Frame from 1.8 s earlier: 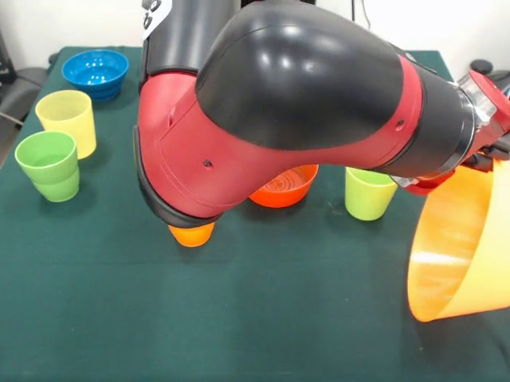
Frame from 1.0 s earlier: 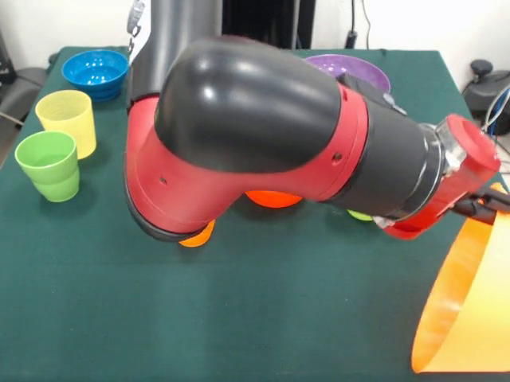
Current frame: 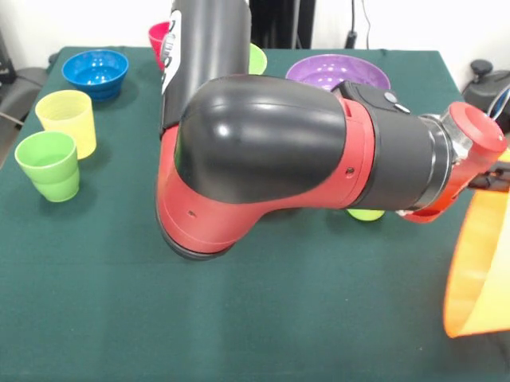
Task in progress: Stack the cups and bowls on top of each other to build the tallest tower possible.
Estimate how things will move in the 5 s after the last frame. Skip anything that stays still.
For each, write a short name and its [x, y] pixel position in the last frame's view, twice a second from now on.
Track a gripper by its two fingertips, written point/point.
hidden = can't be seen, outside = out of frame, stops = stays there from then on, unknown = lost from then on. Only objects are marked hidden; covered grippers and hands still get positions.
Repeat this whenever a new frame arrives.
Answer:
large orange bowl: [508, 248] [508, 212] [505, 231] [505, 256] [508, 275] [501, 273] [489, 264] [489, 262] [483, 260] [476, 261] [471, 262]
gripper: outside outside [508, 155]/[508, 155] outside outside [507, 186]/[507, 186] [497, 176]/[497, 176] [489, 177]/[489, 177] [481, 187]/[481, 187] [473, 195]/[473, 195] [468, 198]/[468, 198]

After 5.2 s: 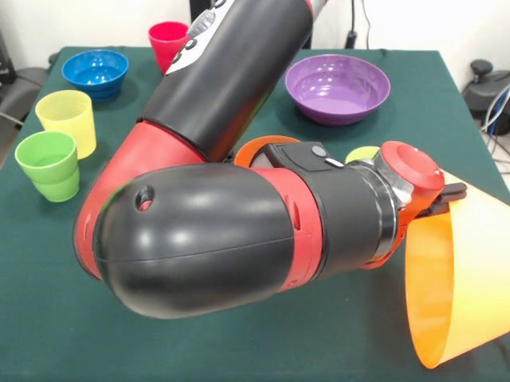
large orange bowl: [469, 262] [457, 262] [452, 262] [447, 264] [435, 265] [420, 272] [406, 283] [398, 296] [390, 310] [369, 337] hidden
gripper: [461, 196]/[461, 196] [442, 193]/[442, 193] [429, 196]/[429, 196] [415, 199]/[415, 199] [392, 202]/[392, 202] [369, 223]/[369, 223] [355, 254]/[355, 254] [344, 287]/[344, 287] [334, 321]/[334, 321] [339, 339]/[305, 367] [333, 353]/[298, 379]

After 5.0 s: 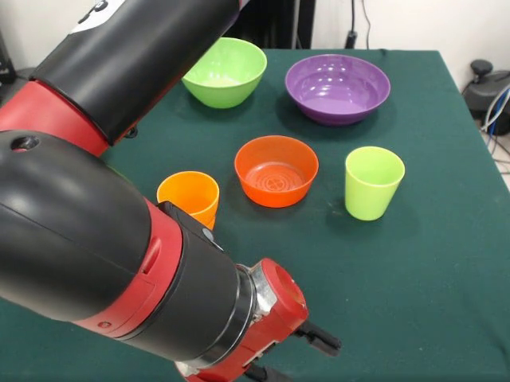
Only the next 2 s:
gripper: [333, 353]/[298, 379] [330, 356]/outside [320, 378]/outside outside outside

